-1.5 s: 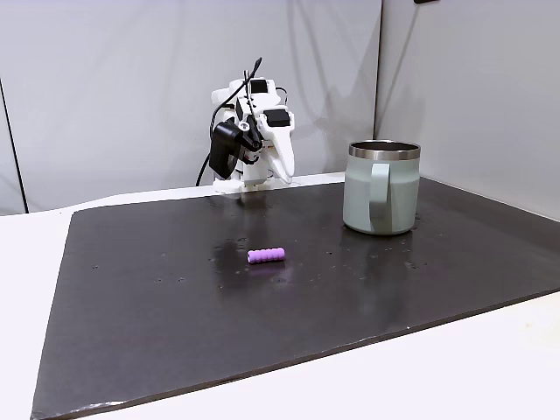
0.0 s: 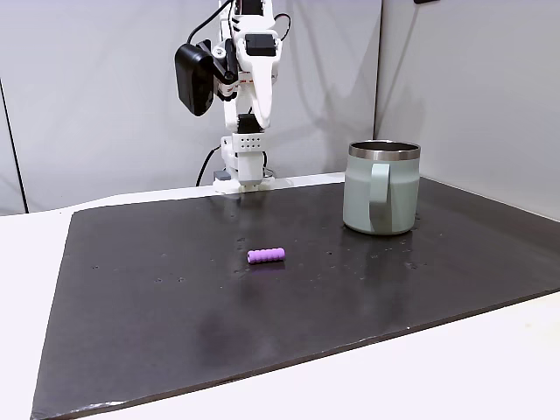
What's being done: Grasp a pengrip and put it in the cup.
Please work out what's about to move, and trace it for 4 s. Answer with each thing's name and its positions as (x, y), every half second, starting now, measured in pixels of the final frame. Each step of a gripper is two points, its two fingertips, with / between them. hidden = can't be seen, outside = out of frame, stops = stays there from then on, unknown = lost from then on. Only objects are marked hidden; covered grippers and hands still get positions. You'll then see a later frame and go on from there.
purple pen grip: (266, 255) (266, 255) (266, 255) (266, 255) (266, 254) (281, 192) (305, 88) (375, 72) (390, 106)
white robot gripper: (264, 127)/(263, 127) (259, 168)/(257, 166) (264, 219)/(260, 214) (263, 258)/(260, 247) (260, 259)/(259, 250) (273, 195)/(270, 191) (297, 88)/(291, 90) (374, 72)/(364, 78) (391, 109)/(384, 108)

